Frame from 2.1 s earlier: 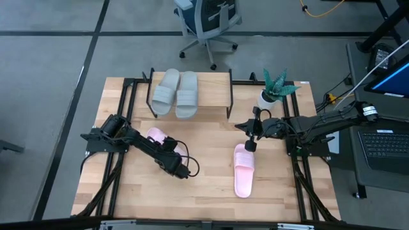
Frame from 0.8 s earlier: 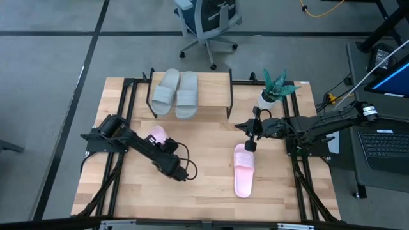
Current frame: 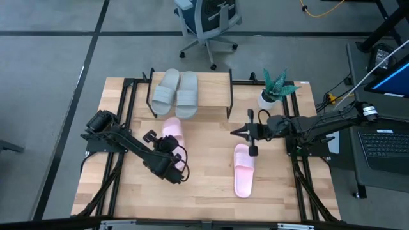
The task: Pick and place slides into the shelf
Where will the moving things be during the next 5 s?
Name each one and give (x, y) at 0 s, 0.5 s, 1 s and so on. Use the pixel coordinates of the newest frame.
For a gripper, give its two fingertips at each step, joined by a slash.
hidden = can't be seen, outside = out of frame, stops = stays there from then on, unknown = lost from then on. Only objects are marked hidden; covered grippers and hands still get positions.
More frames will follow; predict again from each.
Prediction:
pink slide: (175, 144) (183, 142) (191, 141) (195, 140) (197, 139) (199, 139) (201, 139) (201, 140) (202, 143) (205, 145) (208, 136)
robot's left gripper: (167, 137)/(167, 137) (176, 134)/(176, 134) (186, 133)/(186, 133) (189, 132)/(189, 132) (190, 131)/(190, 131) (191, 132)/(191, 132) (194, 133)/(194, 133) (194, 134)/(194, 134) (194, 135)/(194, 136) (189, 141)/(190, 142) (181, 152)/(181, 154)
robot's right gripper: (230, 133)/(230, 133) (230, 136)/(230, 130) (225, 145)/(224, 136) (209, 142)/(208, 134) (203, 141)/(203, 134) (202, 138)/(202, 131) (202, 135)/(203, 127) (203, 131)/(203, 130) (202, 133)/(202, 133) (208, 137)/(208, 136) (213, 126)/(214, 126)

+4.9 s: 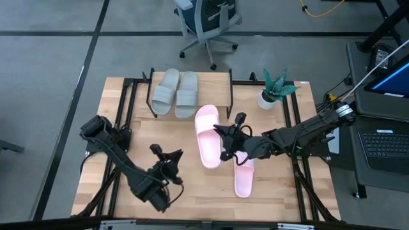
pink slide: (208, 137) (208, 134) (210, 138) (210, 134) (207, 115) (208, 98) (211, 88) (213, 84) (209, 88) stops
robot's left gripper: (182, 149)/(183, 151) (187, 161)/(188, 163) (201, 169)/(201, 171) (196, 164)/(196, 166) (185, 155)/(185, 157) (184, 151)/(184, 153) stops
robot's right gripper: (214, 128)/(214, 127) (213, 125)/(213, 125) (216, 131)/(216, 130) (216, 129)/(216, 128) (212, 106)/(213, 105) (214, 85)/(214, 85) (216, 77)/(216, 76) (216, 75)/(216, 74) (212, 76)/(213, 75) stops

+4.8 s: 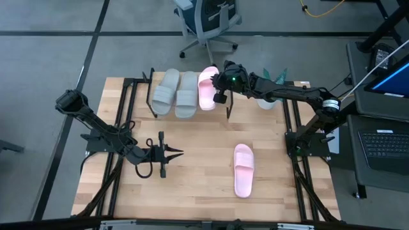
robot's right gripper: (211, 79)/(211, 78) (209, 80)/(209, 79) (204, 80)/(204, 79) (203, 80)/(204, 79) (204, 82)/(205, 79) (204, 83)/(205, 79) (203, 84)/(205, 76) (214, 77)/(216, 71) (219, 86)/(219, 86) (214, 91)/(214, 91) (213, 92)/(213, 92)

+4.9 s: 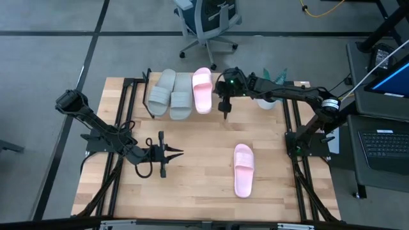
robot's right gripper: (213, 92)/(213, 92) (211, 92)/(211, 92) (225, 96)/(225, 96) (237, 127)/(237, 127) (246, 151)/(246, 151) (248, 168)/(248, 168) (246, 172)/(246, 172) (247, 172)/(248, 169) (245, 175)/(247, 166) (242, 167)/(244, 161) (243, 164)/(244, 160)

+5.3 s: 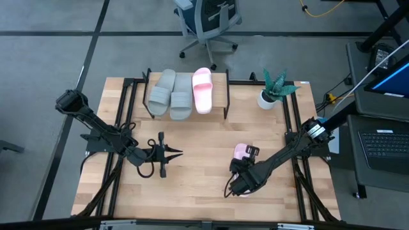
pink slide: (243, 170) (234, 150) (224, 129) (218, 99) (218, 84) (218, 75) (218, 78) (217, 80) (220, 79) (221, 80) (223, 83)
robot's right gripper: (243, 162)/(244, 161) (237, 154)/(237, 154) (225, 123)/(225, 123) (221, 88)/(221, 87) (219, 68)/(219, 67) (220, 64)/(220, 63) (219, 67)/(219, 66) (219, 70)/(219, 69) (222, 70)/(223, 69) (223, 69)/(224, 69) (226, 72)/(226, 71)

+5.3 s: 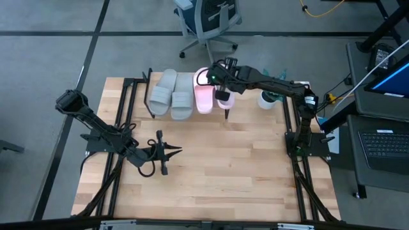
pink slide: (204, 91) (200, 91) (199, 91) (199, 91) (199, 91) (200, 91) (200, 91) (196, 90) stops
pink slide: (224, 86) (221, 87) (219, 88) (216, 89) (216, 90) (219, 88) (218, 88) (213, 89) stops
wooden shelf with black frame: (189, 92) (186, 92) (184, 93) (184, 93) (184, 93) (185, 93) (184, 93) (181, 92) stops
grey slide: (163, 93) (160, 93) (158, 93) (158, 93) (158, 93) (159, 93) (159, 93) (155, 93) stops
grey slide: (183, 96) (179, 97) (178, 97) (178, 97) (178, 97) (179, 97) (179, 97) (175, 96) stops
robot's right gripper: (221, 76)/(221, 76) (216, 78)/(216, 78) (216, 80)/(217, 77) (215, 80)/(216, 77) (218, 79)/(218, 79) (220, 77)/(220, 76) (218, 79)/(218, 78) (212, 86)/(212, 84) (210, 90)/(212, 82) stops

